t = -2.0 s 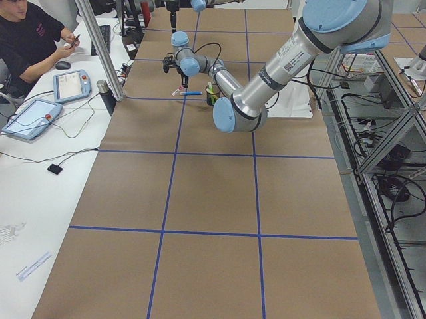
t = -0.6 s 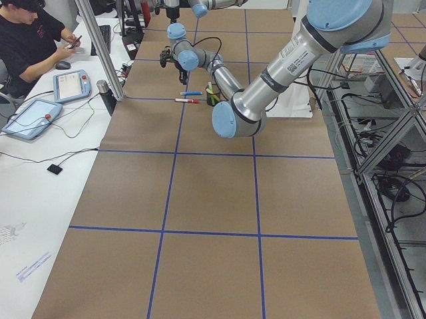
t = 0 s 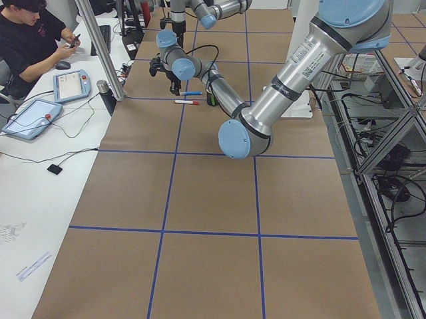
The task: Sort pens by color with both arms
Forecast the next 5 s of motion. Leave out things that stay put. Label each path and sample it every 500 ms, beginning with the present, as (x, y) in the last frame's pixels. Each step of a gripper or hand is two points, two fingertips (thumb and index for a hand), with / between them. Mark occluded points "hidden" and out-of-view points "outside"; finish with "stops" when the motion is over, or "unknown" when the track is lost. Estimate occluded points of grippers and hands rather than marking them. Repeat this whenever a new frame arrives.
robot's left gripper: (178, 95)/(179, 89) (173, 104)/(175, 97) (170, 109)/(173, 103) (170, 110)/(173, 103) (169, 112)/(172, 106) (166, 117)/(170, 110) (166, 120)/(171, 113) (166, 121)/(171, 114) (165, 123)/(170, 116) stops
robot's right gripper: (180, 55)/(181, 49) (188, 66)/(193, 60) (198, 70)/(200, 64) (206, 76)/(208, 69) (206, 77)/(212, 71) (207, 79)/(215, 73) (206, 80)/(214, 75) (205, 83)/(213, 79) (206, 86)/(212, 83) stops

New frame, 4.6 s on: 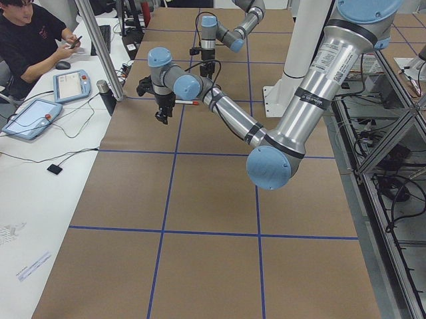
robot's left gripper: (165, 124)/(170, 117) (165, 124)/(170, 117) (165, 125)/(170, 118) (164, 126)/(169, 119) (164, 126)/(169, 119) (165, 127)/(169, 120) (165, 128)/(169, 121) (165, 128)/(170, 122) (167, 129)/(171, 122) (169, 129)/(174, 122) (170, 132)/(174, 125)
robot's right gripper: (205, 84)/(210, 82) (207, 86)/(211, 84) (209, 86)/(212, 85) (209, 86)/(212, 84) (209, 86)/(212, 84) (209, 86)/(211, 85) (209, 86)/(210, 85) (209, 84)/(210, 83) (203, 73)/(204, 73) (196, 66)/(197, 66) (191, 67)/(192, 67)

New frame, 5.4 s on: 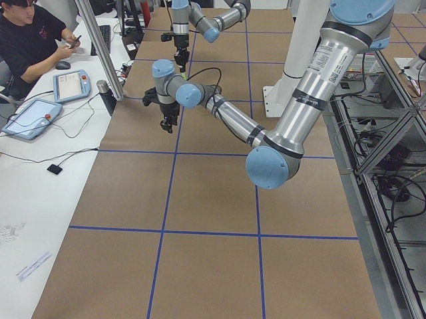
green highlighter: (185, 80) hidden hidden hidden hidden hidden (181, 113) (178, 118) (177, 122) stops
hand on the left: (70, 45)/(76, 49) (70, 45)/(76, 49) (70, 45)/(76, 49) (70, 45)/(76, 49) (70, 45)/(76, 49) (70, 45)/(76, 49) (68, 42)/(75, 46) (55, 33)/(60, 37) (37, 22)/(41, 25) (29, 18)/(33, 21) (35, 21)/(40, 27)
robot's left gripper: (170, 133)/(175, 126) (170, 134)/(175, 127) (170, 135)/(175, 127) (170, 136)/(175, 128) (170, 136)/(174, 128) (170, 136)/(174, 129) (170, 135)/(174, 127) (171, 125)/(175, 117) (185, 112)/(186, 104) (206, 96)/(204, 88) (213, 90)/(210, 83)
robot's right gripper: (182, 73)/(183, 73) (180, 80)/(181, 79) (184, 84)/(184, 83) (187, 87)/(187, 86) (189, 89)/(189, 88) (188, 90)/(189, 88) (186, 89)/(187, 83) (180, 70)/(182, 66) (180, 49)/(182, 46) (180, 37)/(182, 34) (183, 33)/(184, 29)

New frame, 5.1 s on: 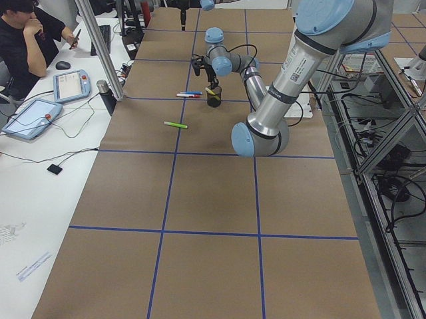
robot's right gripper: (184, 30)/(184, 25) (184, 20)/(183, 14) stops

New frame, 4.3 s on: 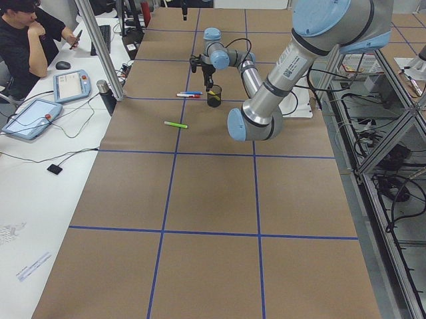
yellow highlighter: (213, 94) (213, 94) (213, 94) (213, 94) (214, 94) (216, 91) (218, 89) (201, 91) (184, 92) (167, 96) (154, 111)
hand on the left: (36, 24)/(43, 31) (36, 24)/(43, 31) (36, 24)/(43, 31) (36, 24)/(43, 31) (34, 23)/(39, 28) (27, 18)/(24, 19) (20, 14)/(9, 9) stops
robot's left gripper: (207, 92)/(206, 86) (207, 92)/(206, 87) (207, 93)/(206, 88) (207, 92)/(206, 88) (207, 91)/(207, 89) (207, 90)/(207, 88) (211, 85)/(211, 83) (206, 79)/(206, 77) (185, 75)/(185, 73) (156, 91)/(156, 89) (141, 109)/(142, 106)

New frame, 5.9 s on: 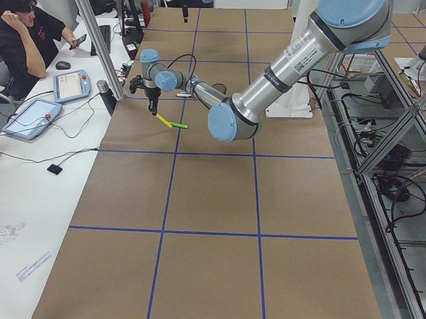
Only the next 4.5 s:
yellow highlighter: (163, 120) (167, 119) (170, 117) (172, 112) (174, 106) (172, 109) (170, 114) (173, 115) (175, 119) (175, 125)
black smartphone: (78, 42) (79, 48) (80, 52) (81, 51) (82, 50) stops
hand on the left: (15, 15)/(5, 12) (39, 46)/(38, 42) (57, 67)/(62, 64) (58, 68)/(64, 65) stops
hand on the right: (73, 44)/(79, 45) (73, 48)/(82, 48) (74, 51)/(86, 50) (75, 51)/(87, 50) (76, 51)/(88, 49) (73, 49)/(84, 47) (69, 45)/(77, 45) (66, 47)/(74, 47) stops
robot's left gripper: (155, 115)/(155, 113) (159, 116)/(159, 114) (162, 111)/(162, 109) (164, 105)/(165, 102) (167, 101)/(168, 99) (162, 104)/(162, 102) (161, 109)/(162, 108) (165, 110)/(165, 108) (168, 113)/(169, 110) (168, 113)/(169, 110)

